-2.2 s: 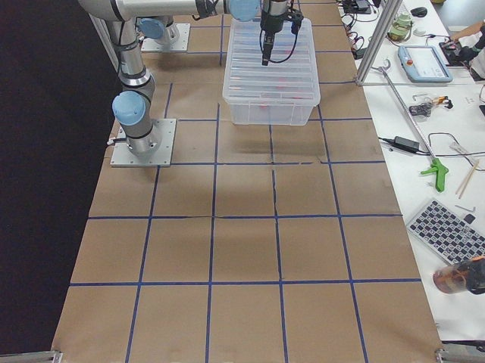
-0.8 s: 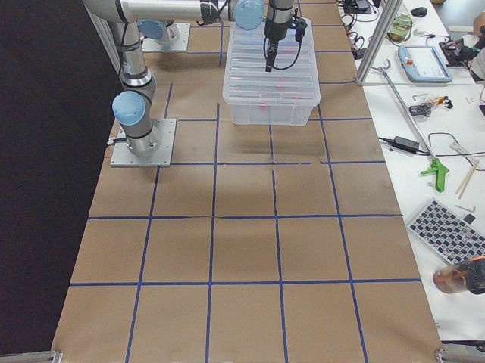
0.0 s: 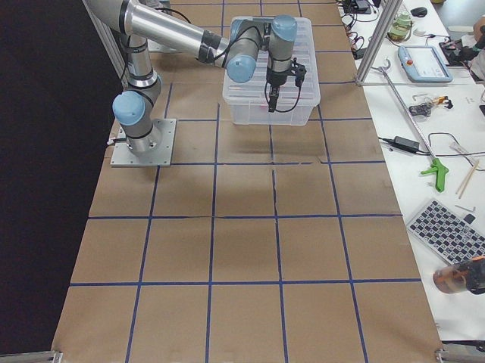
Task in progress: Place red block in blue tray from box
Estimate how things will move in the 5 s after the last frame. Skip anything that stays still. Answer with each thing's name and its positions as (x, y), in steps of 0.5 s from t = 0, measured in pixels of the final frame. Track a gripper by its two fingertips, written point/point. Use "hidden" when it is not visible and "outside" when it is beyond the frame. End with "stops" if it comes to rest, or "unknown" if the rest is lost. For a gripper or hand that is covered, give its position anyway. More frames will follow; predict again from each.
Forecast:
clear plastic box lid: (271, 59) (272, 60) (272, 62) (272, 65) (272, 71) (271, 76) (271, 81) (271, 86) (270, 90) stops
robot's left gripper: outside outside outside outside outside outside outside outside outside outside (278, 13)/(260, 14)
robot's right gripper: (274, 95)/(271, 111) (270, 98)/(268, 114) (270, 101)/(269, 117) (270, 108)/(271, 124) (270, 116)/(271, 133) (268, 123)/(270, 140) (268, 128)/(270, 145) (266, 134)/(269, 151) (265, 139)/(266, 157) (266, 136)/(267, 154) (265, 112)/(263, 129)

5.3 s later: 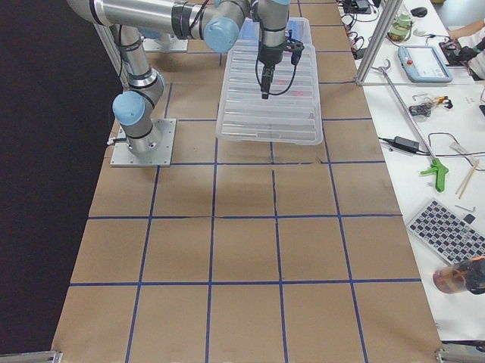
robot's left gripper: (280, 25)/(263, 26) (277, 35)/(260, 36) (274, 47)/(258, 48) (272, 52)/(256, 52) (271, 54)/(259, 54) (271, 56)/(261, 56) (270, 55)/(264, 55) (273, 46)/(267, 46) (277, 22)/(271, 23) (281, 2)/(275, 2) outside
robot's right gripper: (269, 83)/(265, 99) (274, 51)/(269, 65) (273, 42)/(268, 57) (272, 43)/(267, 57) (272, 42)/(267, 56) (271, 42)/(267, 57) (271, 43)/(267, 57) (271, 42)/(267, 57) (271, 41)/(267, 56) (271, 46)/(267, 60) (272, 71)/(270, 88)

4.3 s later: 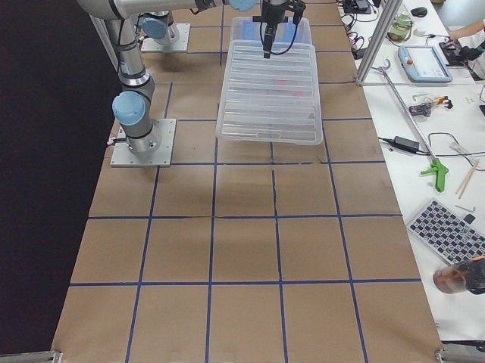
clear plastic box lid: (270, 91) (270, 91) (270, 91) (270, 91) (270, 90) (271, 89) (271, 87) (272, 84) (272, 80) (272, 76) (272, 72)
robot's left gripper: (280, 7)/(274, 7) outside (274, 7)/(268, 6) (271, 22)/(266, 22) (273, 25)/(263, 25) (277, 17)/(262, 16) outside outside outside outside outside
robot's right gripper: (271, 43)/(267, 58) (272, 59)/(270, 75) (268, 102)/(267, 120) (262, 142)/(261, 161) (258, 151)/(254, 169) (256, 147)/(252, 165) (258, 142)/(254, 161) (258, 136)/(255, 155) (259, 131)/(257, 150) (260, 125)/(259, 143) (261, 121)/(260, 139)

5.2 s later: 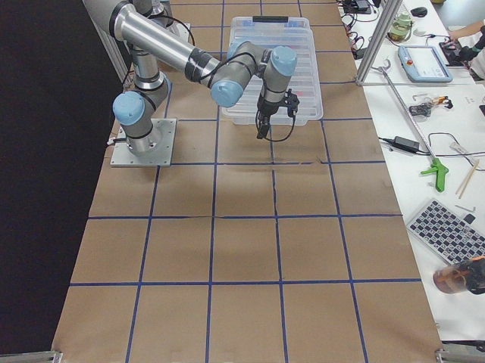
clear plastic box lid: (272, 71) (272, 69) (272, 66) (271, 64) (271, 61) stops
robot's right gripper: (260, 119)/(259, 137) (259, 116)/(258, 134) (258, 114)/(257, 131) (257, 110)/(257, 128) (256, 104)/(256, 122) (256, 102)/(256, 120) (264, 96)/(264, 113) (271, 70)/(271, 88) (274, 40)/(272, 55) (274, 37)/(272, 52) (269, 39)/(268, 54)

